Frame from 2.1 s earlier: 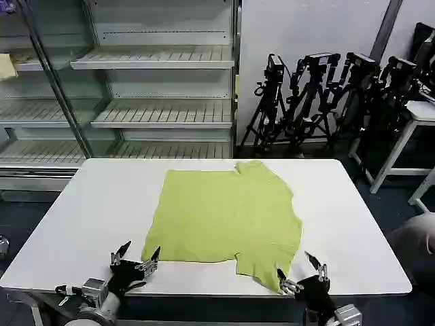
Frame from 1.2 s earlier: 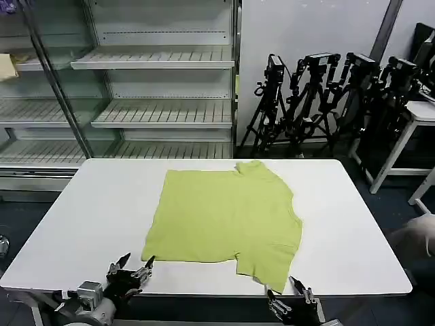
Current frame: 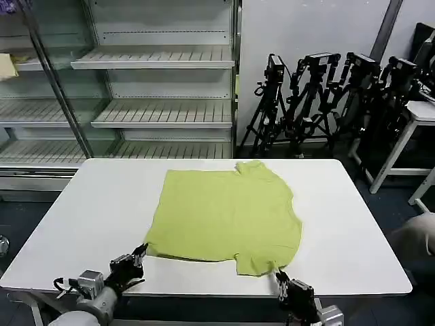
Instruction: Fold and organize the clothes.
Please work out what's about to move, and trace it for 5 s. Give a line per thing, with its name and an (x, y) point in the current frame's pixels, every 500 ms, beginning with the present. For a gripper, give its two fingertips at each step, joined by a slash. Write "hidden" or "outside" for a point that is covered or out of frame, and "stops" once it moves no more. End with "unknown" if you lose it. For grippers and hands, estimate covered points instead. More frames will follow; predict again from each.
lime green T-shirt: (228, 216) (229, 210) (228, 204) (228, 200) (228, 200) (228, 200) (228, 200) (228, 200) (228, 200) (227, 204) (225, 217)
robot's left gripper: (147, 244)/(147, 244) (153, 222)/(153, 222) (158, 208)/(158, 208) (160, 205)/(161, 205) (150, 204)/(171, 206) (146, 204)/(166, 206) (146, 211)/(168, 214) (157, 217)/(157, 218) (157, 221)/(158, 221) (156, 224)/(157, 224) (149, 239)/(150, 239)
robot's right gripper: (280, 259)/(280, 259) (278, 233)/(278, 233) (277, 212)/(277, 212) (278, 199)/(278, 199) (277, 198)/(279, 197) (275, 202)/(296, 197) (284, 216)/(306, 210) (297, 221)/(297, 221) (295, 224)/(295, 224) (296, 226)/(296, 226) (298, 244)/(298, 244)

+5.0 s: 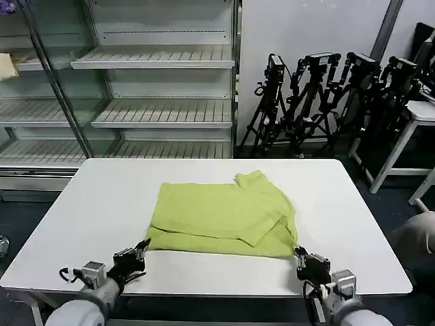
lime green T-shirt: (225, 217) (223, 234) (223, 237) (223, 237) (223, 237) (223, 237) (223, 237) (223, 237) (222, 237) stops
robot's left gripper: (149, 239)/(150, 239) (141, 256)/(141, 256) (124, 253)/(150, 257) (136, 220)/(161, 225) (146, 199)/(168, 203) (147, 192)/(168, 196) (147, 195)/(167, 198) (158, 197)/(158, 197) (161, 199)/(161, 199) (158, 195)/(158, 195) (159, 199)/(160, 199)
robot's right gripper: (298, 244)/(298, 244) (303, 262)/(303, 262) (298, 260)/(324, 252) (281, 212)/(305, 206) (255, 181)/(277, 178) (252, 178)/(272, 176) (253, 182)/(272, 180) (261, 182)/(261, 182) (259, 183)/(259, 183) (262, 181)/(262, 181) (269, 187)/(269, 187)

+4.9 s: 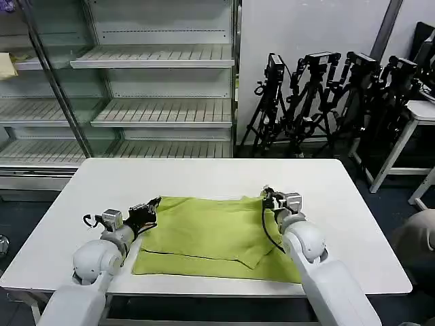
lime green T-shirt: (220, 239) (220, 242) (220, 246) stops
robot's left gripper: (160, 197)/(161, 198) (153, 205)/(153, 205) (150, 214)/(150, 214) (154, 223)/(154, 223) (154, 226)/(154, 226) (150, 228)/(150, 228) (147, 230)/(148, 230) (146, 231)/(146, 232) (133, 227)/(156, 232) (135, 234)/(158, 235) (151, 239)/(151, 239)
robot's right gripper: (269, 185)/(269, 185) (272, 195)/(272, 195) (274, 204)/(274, 204) (275, 210)/(275, 210) (278, 213)/(278, 213) (277, 217)/(277, 217) (277, 217)/(277, 217) (277, 218)/(277, 218) (270, 222)/(292, 216) (283, 222)/(307, 217) (286, 228)/(311, 222)

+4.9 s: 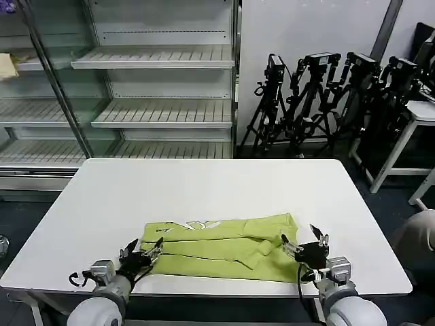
lime green T-shirt: (222, 249) (224, 249) (193, 246) (167, 243) (166, 241) (177, 242) (179, 243) (179, 244) (179, 244) (181, 244) (159, 245)
robot's left gripper: (149, 238)/(151, 238) (156, 242)/(157, 242) (153, 235)/(154, 235) (82, 222)/(83, 222) (129, 211)/(130, 211) (191, 221)/(192, 221) (191, 213)/(214, 222) (159, 205)/(183, 210) (139, 228)/(162, 229) (152, 236)/(153, 236) (154, 237)/(154, 237)
robot's right gripper: (286, 226)/(311, 221) (287, 230)/(312, 225) (290, 229)/(315, 224) (286, 229)/(311, 224) (289, 230)/(314, 225) (295, 228)/(321, 224) (292, 227)/(317, 222) (286, 226)/(310, 221) (283, 228)/(308, 223) stops

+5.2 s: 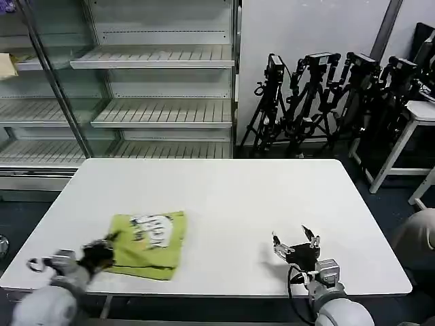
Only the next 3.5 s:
lime green T-shirt: (144, 245) (65, 231) (121, 236) (176, 242) (220, 247) stops
robot's left gripper: (141, 235)/(141, 235) (49, 202)/(49, 202) (146, 216)/(146, 216) (217, 223)/(217, 223) (237, 211)/(262, 223) (225, 194)/(250, 205) (156, 190)/(181, 198) (132, 188)/(158, 195)
robot's right gripper: (280, 228)/(304, 223) (277, 229)/(301, 223) (285, 228)/(310, 222) (293, 219)/(319, 214) (302, 192)/(329, 187) (306, 184)/(333, 180) (301, 183)/(326, 178) (306, 185)/(331, 180)

